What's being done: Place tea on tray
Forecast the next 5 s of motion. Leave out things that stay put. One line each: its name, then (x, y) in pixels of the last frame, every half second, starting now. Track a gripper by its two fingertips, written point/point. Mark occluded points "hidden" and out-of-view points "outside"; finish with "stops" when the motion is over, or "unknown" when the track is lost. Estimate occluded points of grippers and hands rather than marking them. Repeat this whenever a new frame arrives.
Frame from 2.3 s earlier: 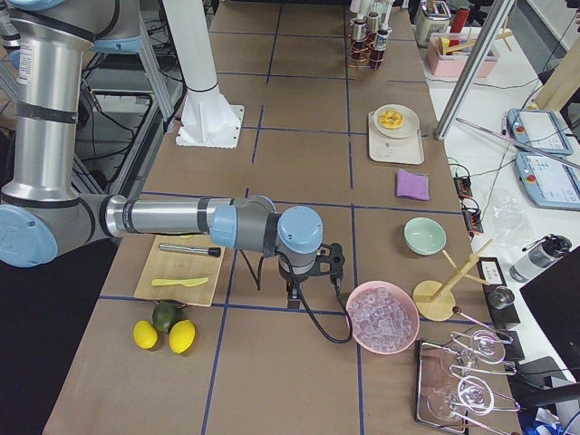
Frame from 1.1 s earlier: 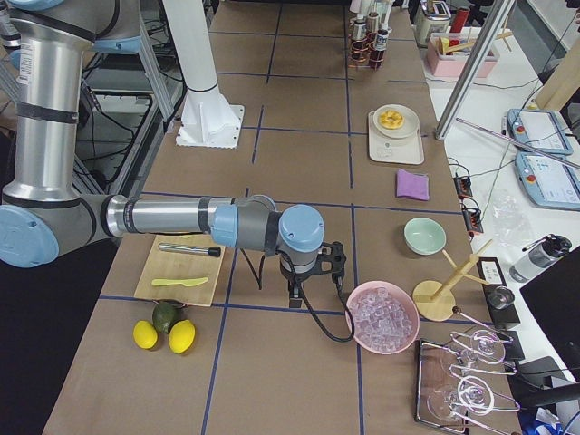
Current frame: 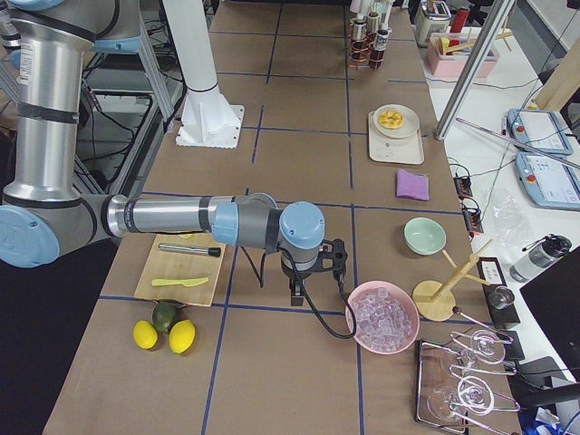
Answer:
robot's left gripper: outside (338, 1)/(336, 7) (349, 6)/(348, 14) (358, 2)/(357, 11) (361, 5)/(360, 14) (360, 10)/(359, 18) (359, 14)/(358, 21) (359, 15)/(359, 22) stops
robot's right gripper: (296, 265)/(296, 298) (298, 261)/(299, 294) (302, 258)/(304, 291) (311, 252)/(313, 285) stops

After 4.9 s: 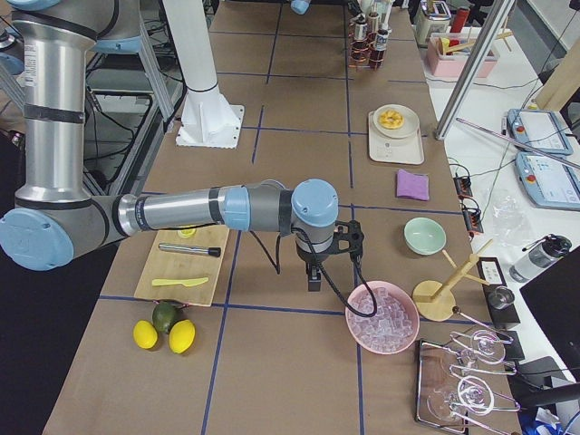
dark tea bottle with white cap: (359, 39) (360, 28) (358, 18) (350, 12) (342, 16) (335, 44) (328, 73) (326, 92) (326, 105) (324, 109) (323, 113)
robot's left gripper: (362, 18)/(362, 21) (363, 10)/(363, 13) outside outside outside (338, 19)/(338, 22) (329, 50)/(329, 54) (332, 73)/(332, 77) (330, 84)/(330, 88) (328, 90)/(328, 94) (328, 89)/(328, 95)

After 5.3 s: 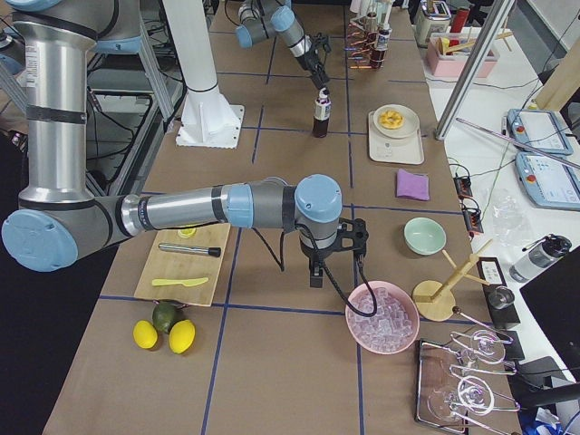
robot's left gripper: (326, 84)/(326, 95) (325, 69)/(325, 79) (329, 43)/(328, 53) (323, 26)/(320, 38) (319, 15)/(315, 27) (323, 8)/(318, 19) (327, 3)/(322, 13) outside/(323, 8) stops
robot's right gripper: (318, 247)/(317, 280) (319, 243)/(320, 275) (327, 225)/(330, 257) (343, 179)/(347, 207) (345, 122)/(346, 147) (334, 87)/(333, 107) (325, 78)/(324, 95) (321, 84)/(319, 98) (322, 86)/(321, 99) (323, 90)/(322, 101) (323, 92)/(322, 102)

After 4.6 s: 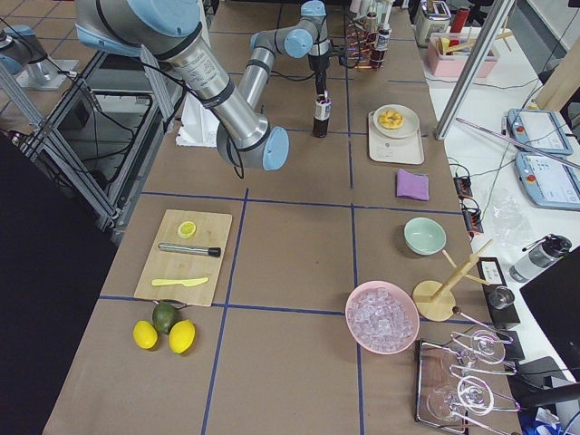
dark tea bottle with white cap: (322, 115) (322, 115) (325, 114) (339, 110) (354, 111) (377, 121) (400, 131) stops
robot's right gripper: (323, 91)/(322, 101) (323, 92)/(322, 102) (323, 94)/(322, 99) (334, 86)/(334, 91) (359, 88)/(359, 93) (389, 94)/(390, 99) (404, 108)/(405, 113) (404, 114)/(405, 119) (404, 113)/(405, 119) (403, 109)/(405, 119) (403, 98)/(407, 114)

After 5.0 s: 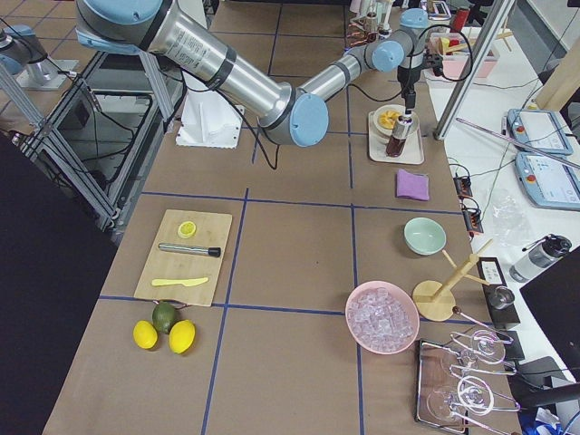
robot's left gripper: outside/(319, 2) outside/(319, 2) outside outside stops
robot's right gripper: (403, 98)/(407, 114) (379, 105)/(383, 123) (353, 155)/(362, 175) (324, 217)/(334, 243) (312, 243)/(318, 273) (305, 260)/(307, 293) (299, 272)/(299, 305) (300, 284)/(300, 318) (300, 280)/(298, 313) stops

